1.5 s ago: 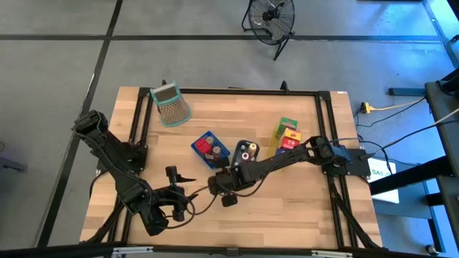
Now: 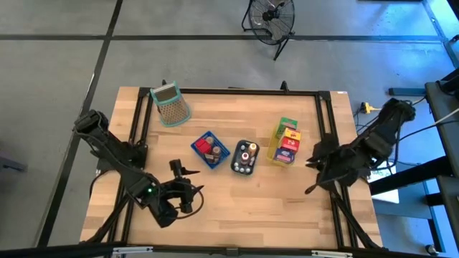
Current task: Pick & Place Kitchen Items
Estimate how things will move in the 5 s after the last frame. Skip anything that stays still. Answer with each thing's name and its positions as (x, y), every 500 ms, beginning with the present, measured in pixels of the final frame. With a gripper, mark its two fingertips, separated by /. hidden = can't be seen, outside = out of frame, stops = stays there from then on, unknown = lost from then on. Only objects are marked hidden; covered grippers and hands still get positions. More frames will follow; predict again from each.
small white-capped bottle: (309, 163) (282, 167) (256, 172) (245, 170) (240, 167) stops
robot's right gripper: (307, 165)/(307, 162) (276, 176)/(276, 173) (253, 178)/(253, 175) (243, 166)/(244, 163) (237, 167)/(237, 164) (238, 164)/(239, 161) (238, 164)/(239, 161) (238, 164)/(240, 160) (238, 165)/(240, 160) (238, 174)/(239, 169) (266, 164)/(267, 162)

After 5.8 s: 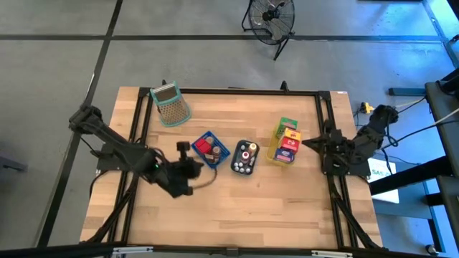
robot's left gripper: (204, 165)/(204, 165) (196, 160)/(196, 160) (186, 163)/(186, 163) (180, 168)/(180, 168) (177, 170)/(177, 170) (180, 164)/(180, 164) stops
robot's right gripper: (302, 142)/(302, 142) (296, 153)/(296, 153) (291, 156)/(291, 156) (291, 155)/(291, 155) (290, 156)/(290, 156) (290, 145)/(290, 145) (287, 146)/(287, 146) (285, 151)/(285, 151) stops

